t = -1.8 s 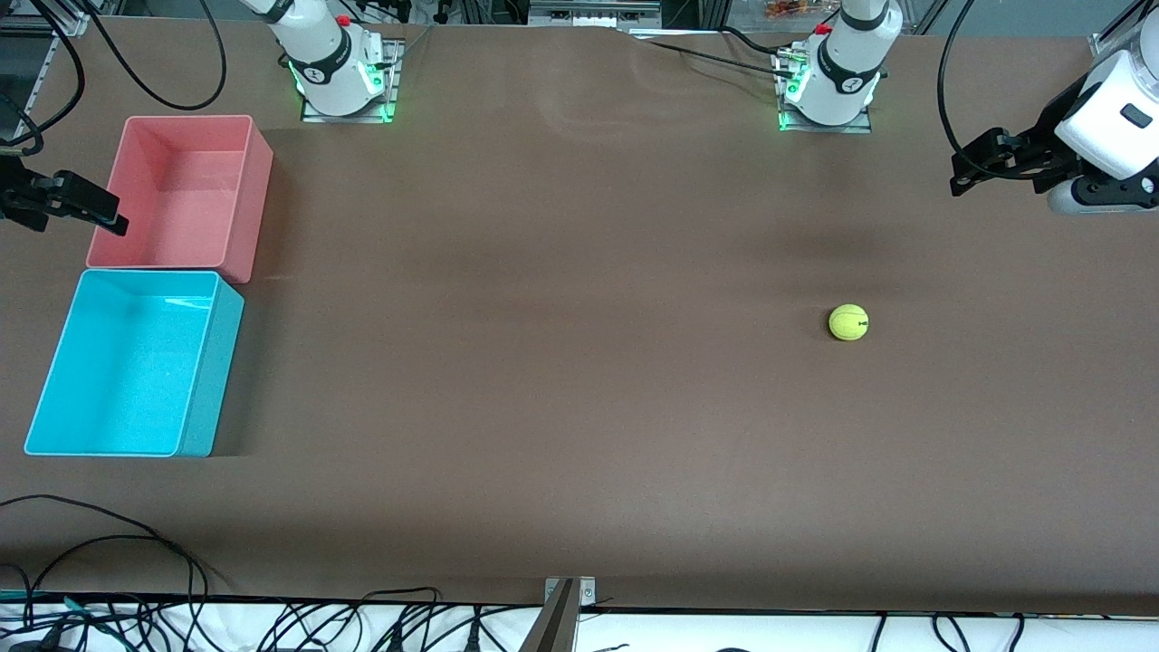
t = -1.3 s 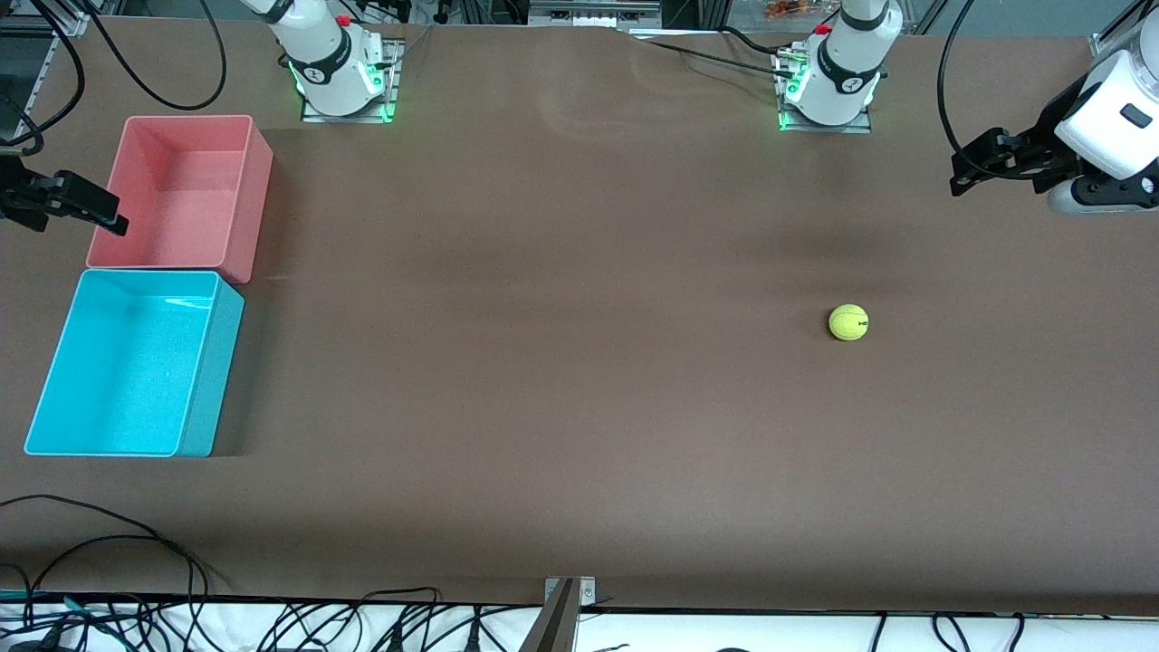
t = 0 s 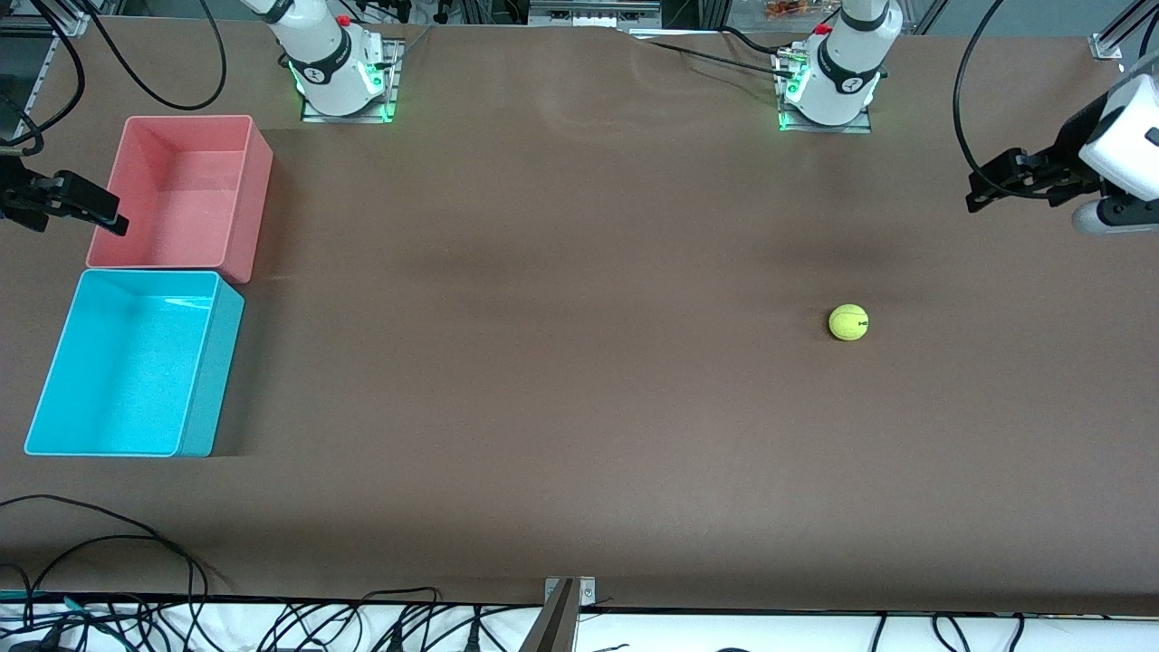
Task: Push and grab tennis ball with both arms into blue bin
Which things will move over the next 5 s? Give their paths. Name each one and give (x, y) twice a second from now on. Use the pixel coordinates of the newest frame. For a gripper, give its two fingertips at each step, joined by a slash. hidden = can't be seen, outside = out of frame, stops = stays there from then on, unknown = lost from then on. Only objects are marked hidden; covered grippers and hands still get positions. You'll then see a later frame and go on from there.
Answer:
robot's left gripper: (971, 202)/(1046, 197) (973, 238)/(1046, 230) (973, 249)/(1044, 243) (954, 272)/(1017, 267) (923, 283)/(980, 279) (921, 291)/(973, 292) (907, 290)/(943, 297) (919, 295)/(920, 296) (915, 302)/(915, 302) (909, 312)/(909, 313) (903, 320)/(903, 321)

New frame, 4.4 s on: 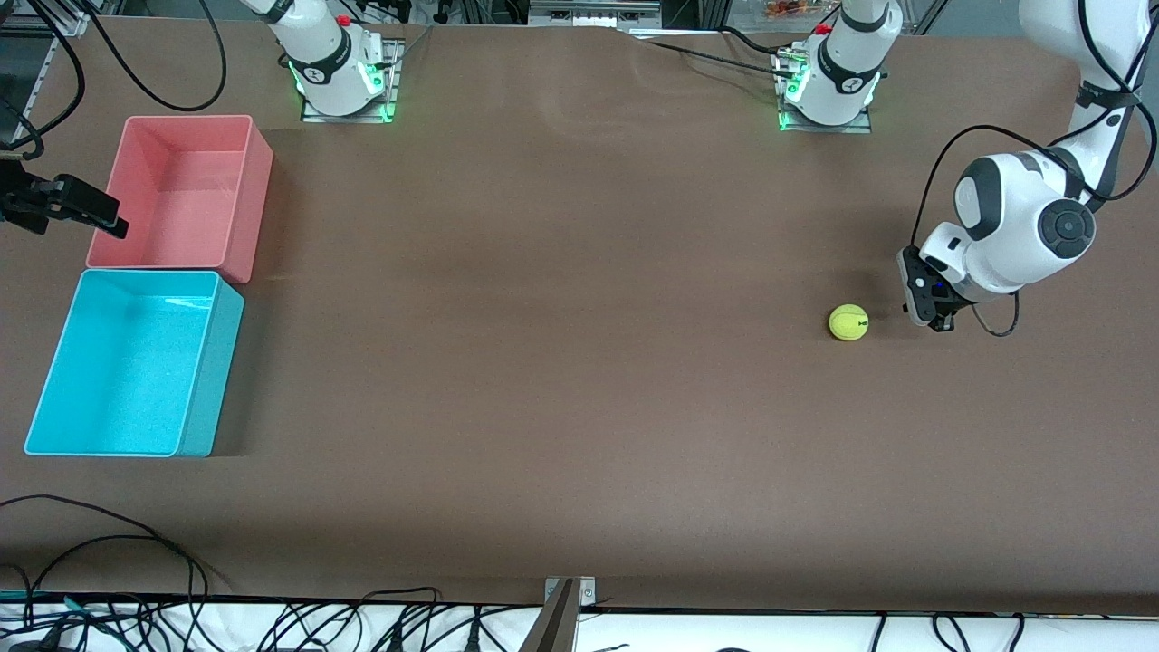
yellow tennis ball: (847, 322) (847, 322) (847, 322) (841, 323) (828, 324) (750, 327) (646, 332) (559, 335) (486, 334) (430, 331) (389, 326)
robot's left gripper: (909, 310)/(909, 310) (905, 319)/(905, 320) (893, 322)/(893, 322) (885, 322)/(885, 322) (852, 326)/(852, 326) (779, 325)/(779, 325) (780, 327)/(780, 328) (782, 327)/(782, 328) (787, 321)/(795, 340) (792, 311)/(811, 354) (815, 310)/(837, 354)
robot's right gripper: (48, 228)/(121, 231) (42, 226)/(117, 230) (39, 225)/(114, 228) (39, 224)/(114, 228) (39, 224)/(114, 228) (35, 224)/(110, 228) (23, 222)/(101, 227) (45, 225)/(120, 223) (109, 250)/(177, 245) (179, 284)/(240, 271) (251, 317)/(306, 299)

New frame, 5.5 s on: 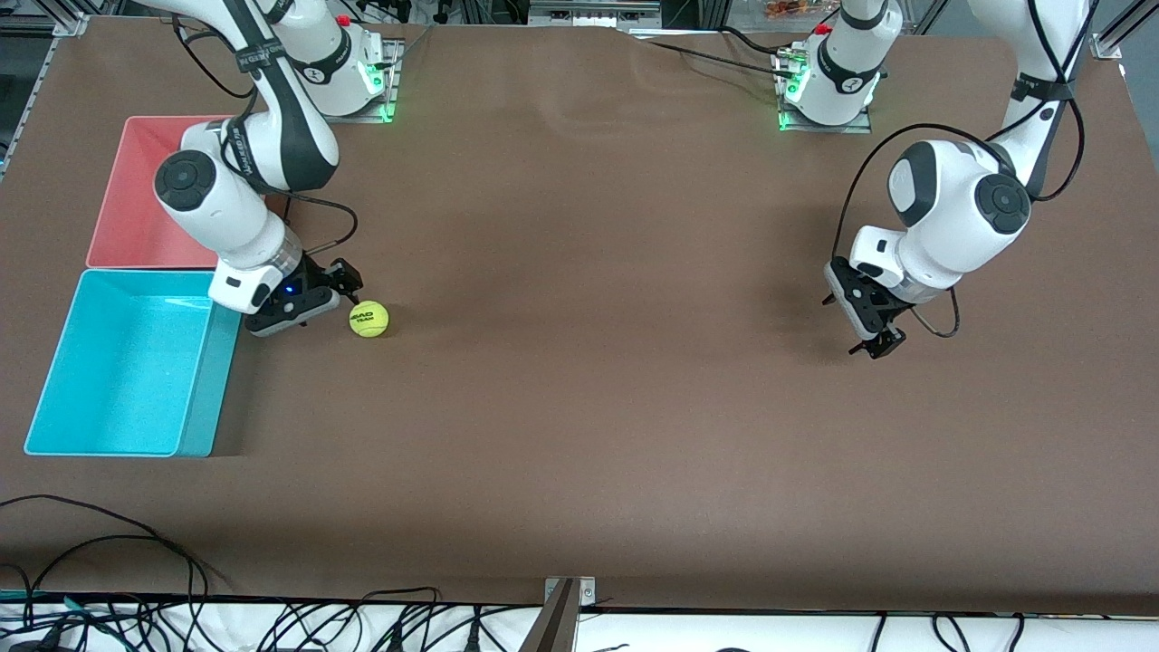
yellow tennis ball: (368, 319) (374, 320) (383, 322) (383, 326) (381, 328) (377, 330) (371, 332) (293, 325) (162, 314) (118, 303) (120, 312)
robot's left gripper: (829, 306)/(853, 350) (848, 298)/(875, 344) (877, 291)/(912, 337) (909, 273)/(958, 318) (925, 247)/(991, 276) (932, 214)/(1008, 220) (970, 190)/(1049, 180) (974, 195)/(1046, 176) (979, 198)/(1051, 179) (971, 201)/(1042, 183) (964, 206)/(1035, 188)
robot's right gripper: (304, 321)/(352, 302) (323, 329)/(369, 309) (343, 336)/(387, 316) (355, 337)/(398, 317) (362, 338)/(404, 317) (366, 343)/(405, 323) (366, 347)/(395, 332) (287, 334)/(320, 317) (150, 332)/(188, 312) (88, 316)/(123, 294) (108, 330)/(142, 309)

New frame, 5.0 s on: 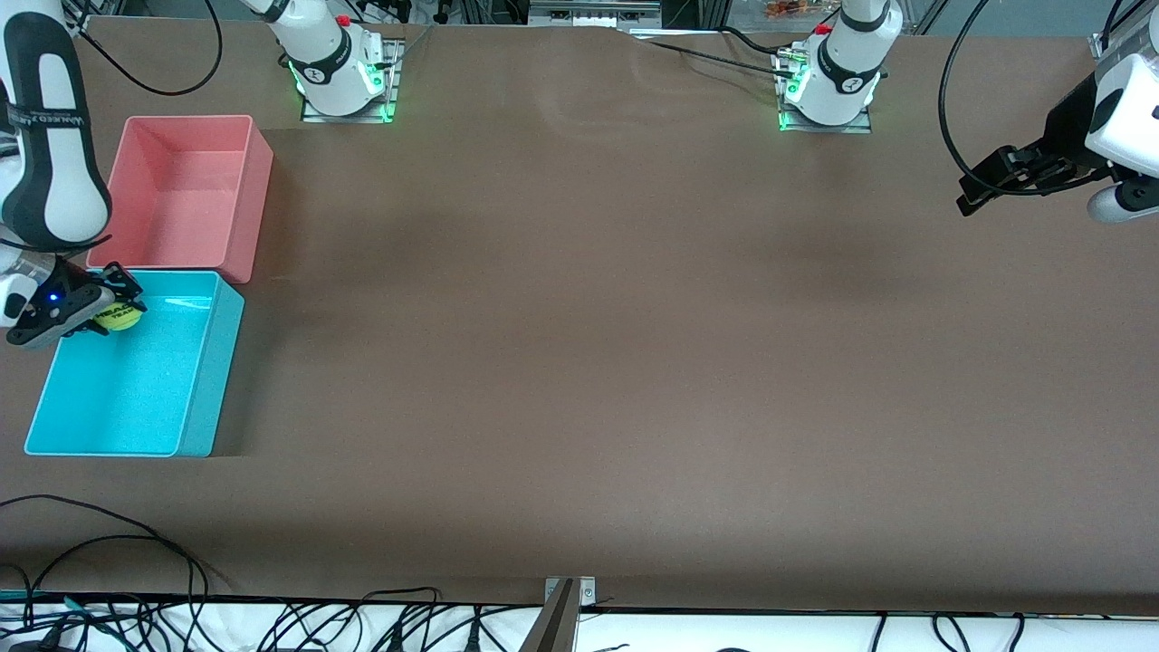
yellow tennis ball: (119, 312) (131, 317) (153, 327) (177, 337) stops
robot's right gripper: (108, 330)/(141, 309) (119, 335)/(152, 315) (142, 343)/(175, 326) (145, 349)/(191, 328) (120, 358)/(174, 334) (102, 351)/(160, 324) (108, 350)/(166, 320) (111, 329)/(178, 307) (91, 292)/(162, 284) (80, 251)/(153, 247) (73, 228)/(147, 227)

